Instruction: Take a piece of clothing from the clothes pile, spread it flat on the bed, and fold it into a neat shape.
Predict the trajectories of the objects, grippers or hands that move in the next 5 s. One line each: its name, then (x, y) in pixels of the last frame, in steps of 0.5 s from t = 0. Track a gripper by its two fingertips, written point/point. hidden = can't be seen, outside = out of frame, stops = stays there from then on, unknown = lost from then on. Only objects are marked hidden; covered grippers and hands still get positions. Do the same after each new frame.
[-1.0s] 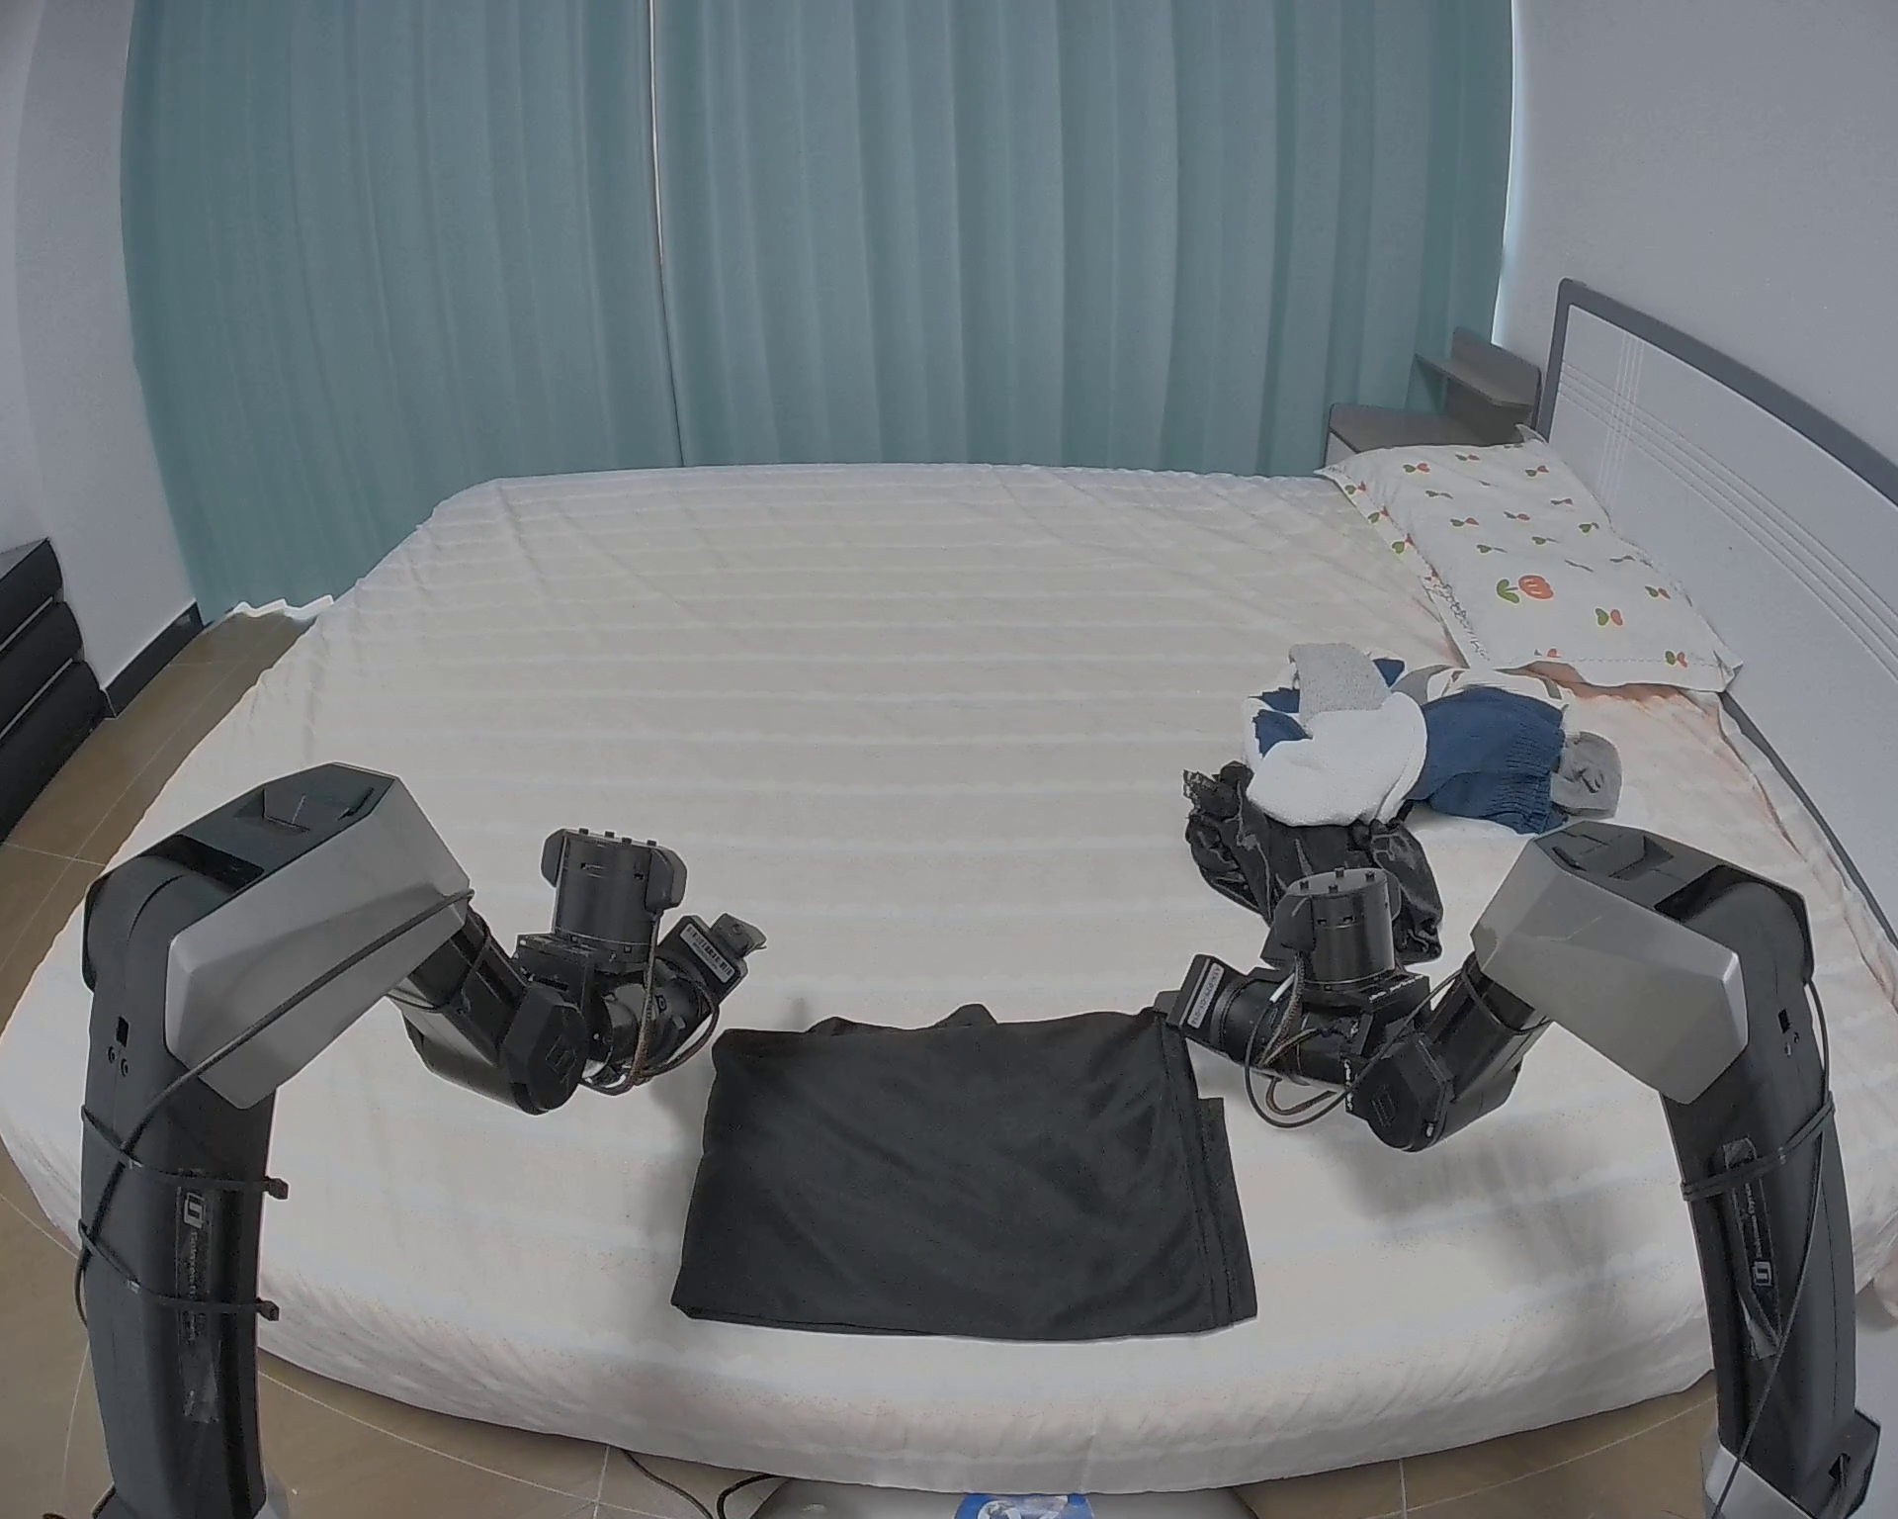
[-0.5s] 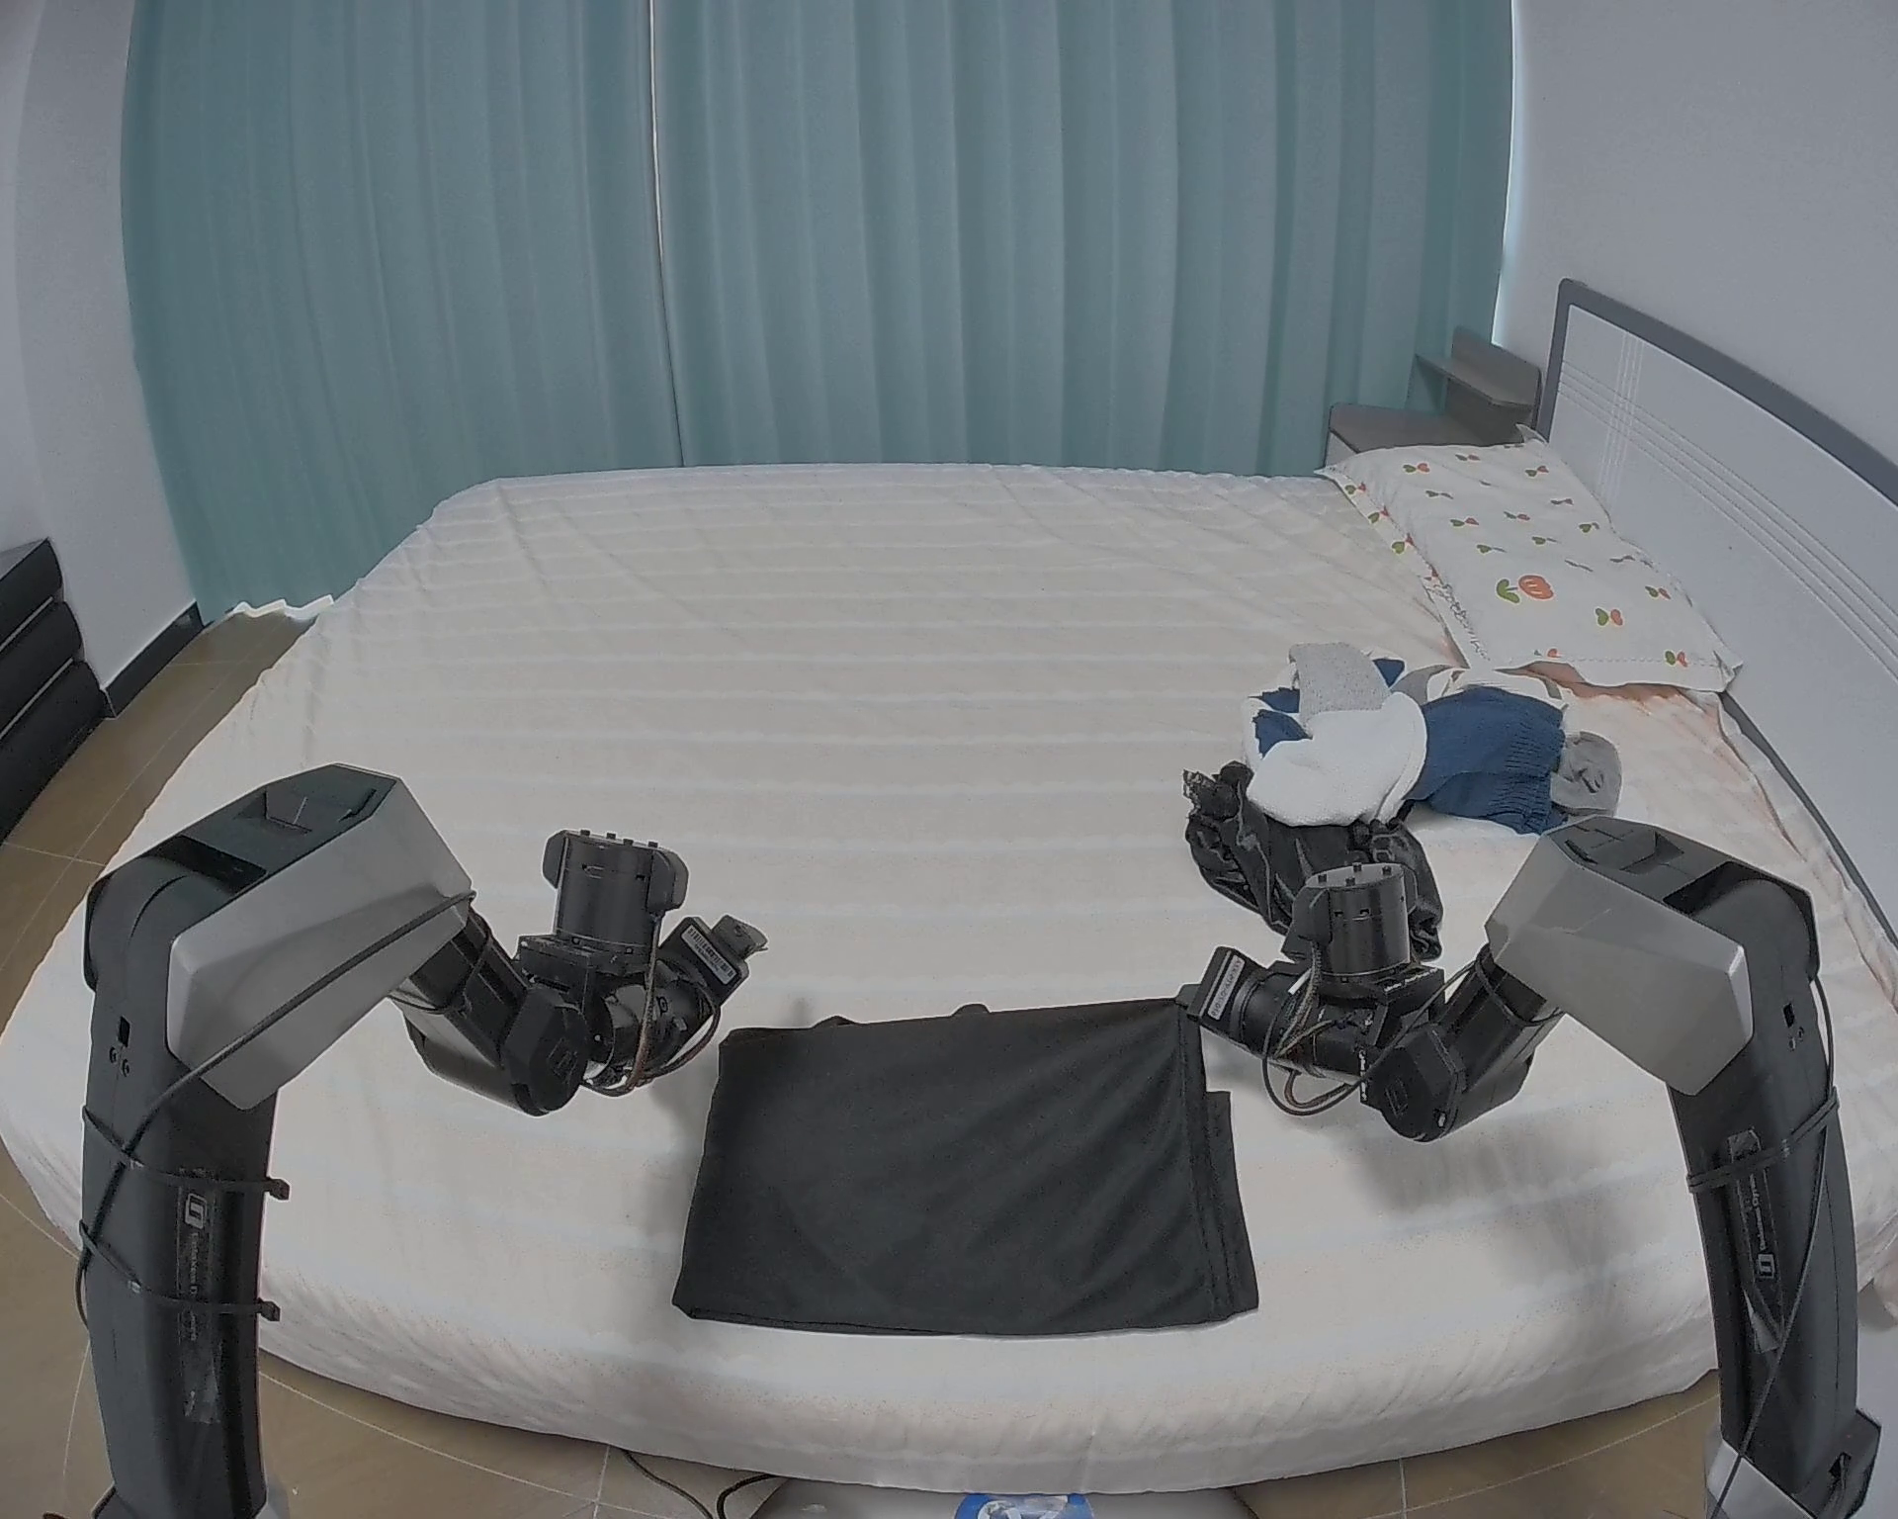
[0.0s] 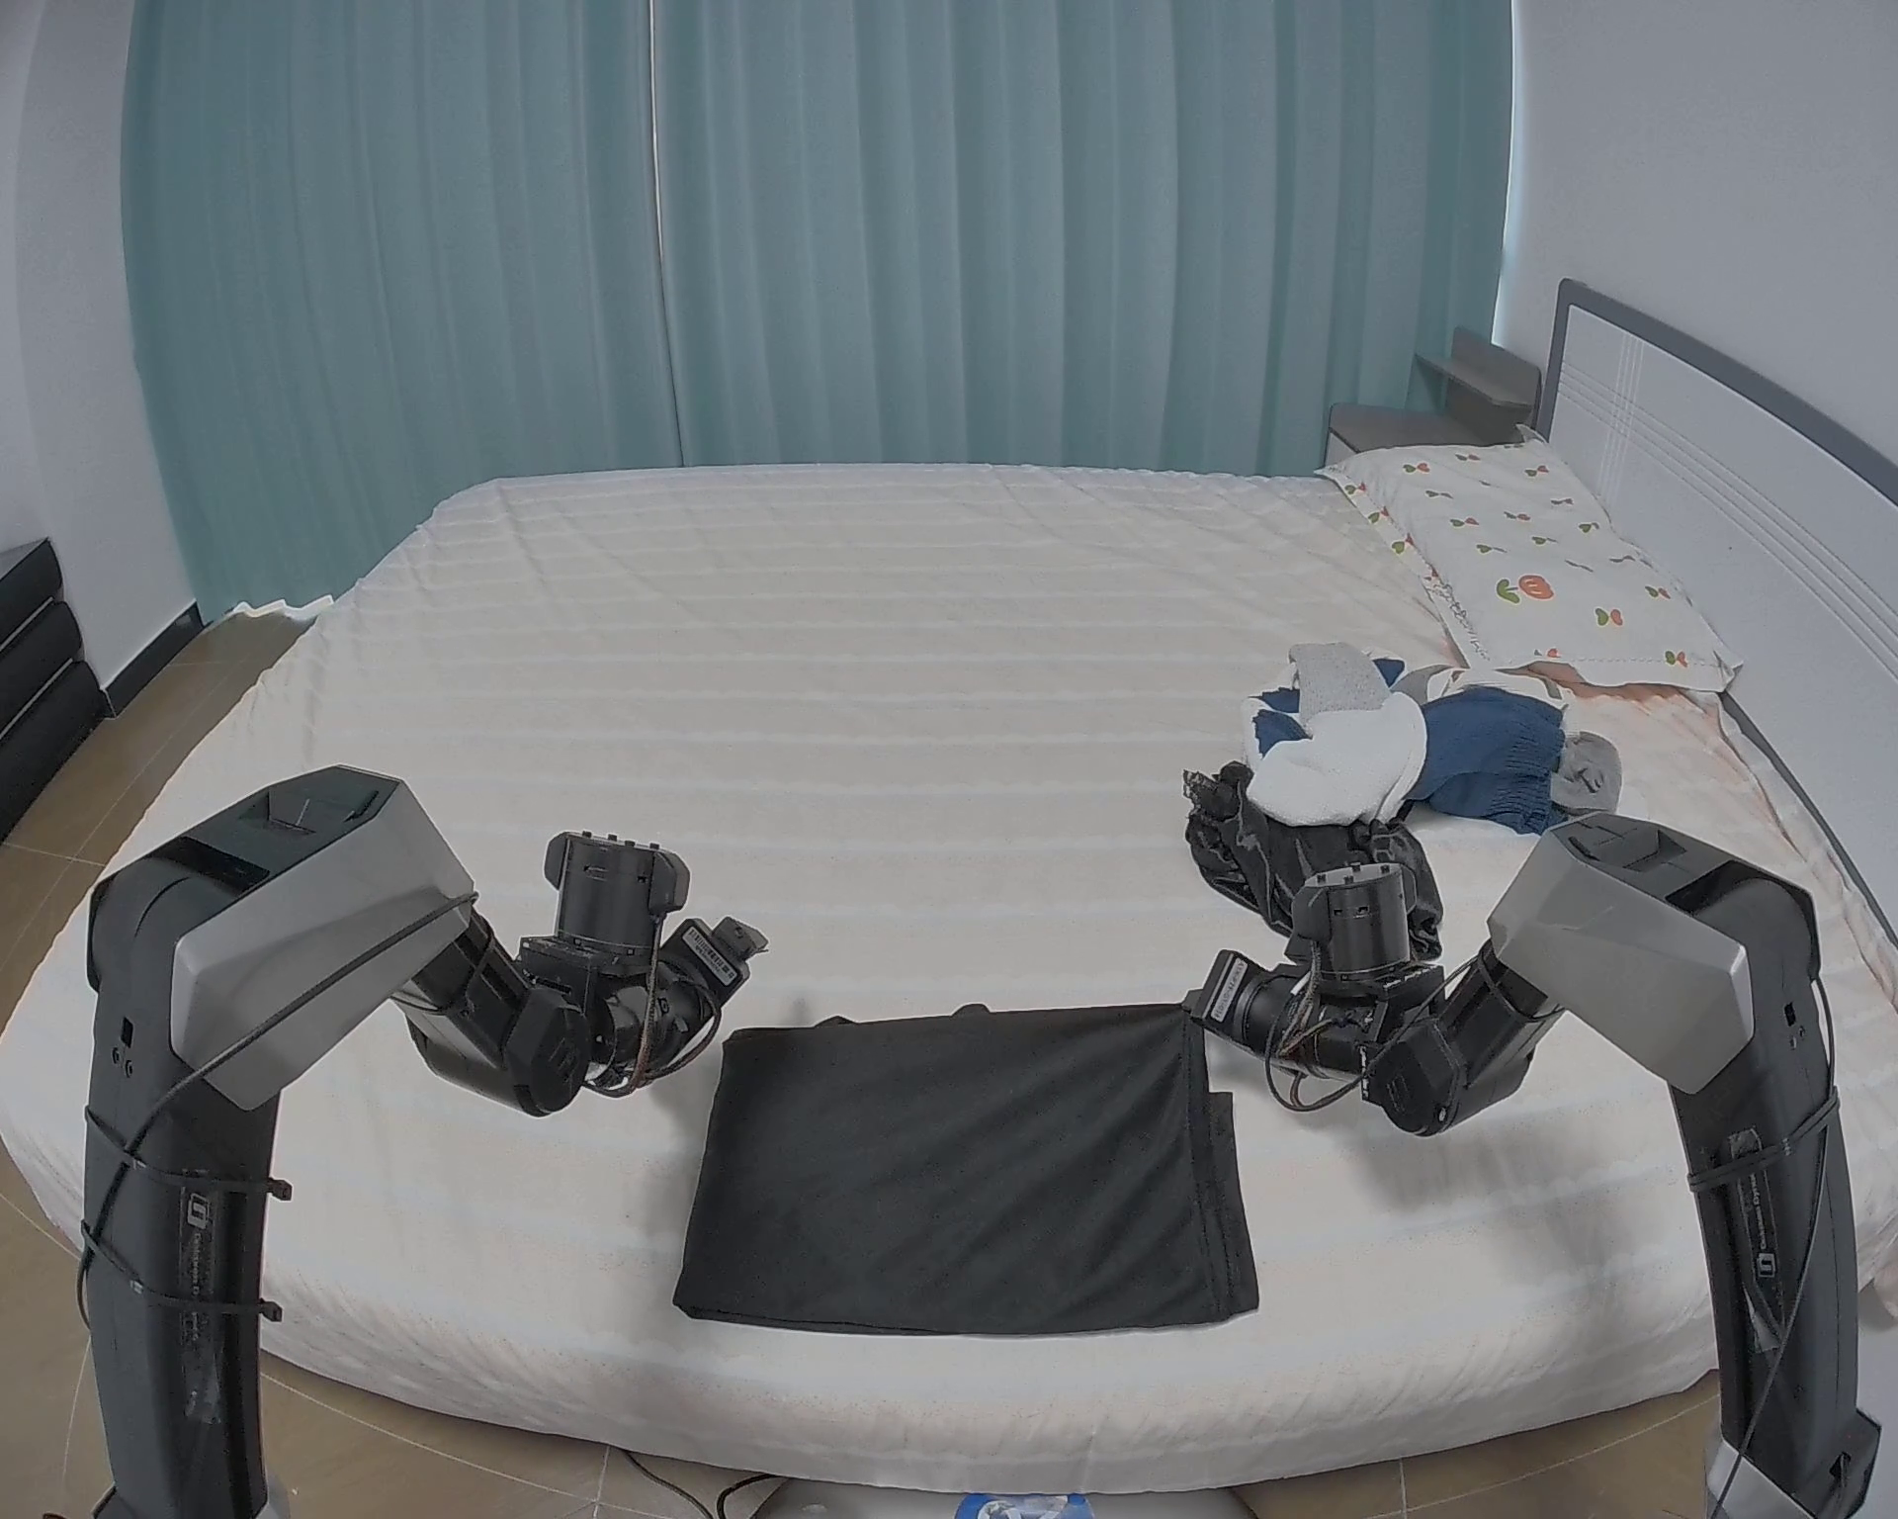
robot's left gripper: (678, 1032)/(761, 943) (670, 1035)/(754, 944) (576, 955)/(676, 861) (287, 848)/(405, 756) (53, 998)/(170, 972) outside/(25, 1144) outside/(48, 1224) (32, 1240)/(156, 1284) (74, 1262)/(198, 1316) (81, 1264)/(214, 1330) (81, 1265)/(214, 1329)
robot's right gripper: (1193, 987)/(1199, 990) (1214, 939)/(1299, 999) (1371, 898)/(1458, 960) (1603, 885)/(1690, 905) (1715, 1153)/(1817, 1084) (1826, 1256)/outside (1861, 1221)/outside (1746, 1334)/(1857, 1211) (1783, 1280)/(1884, 1206) stops

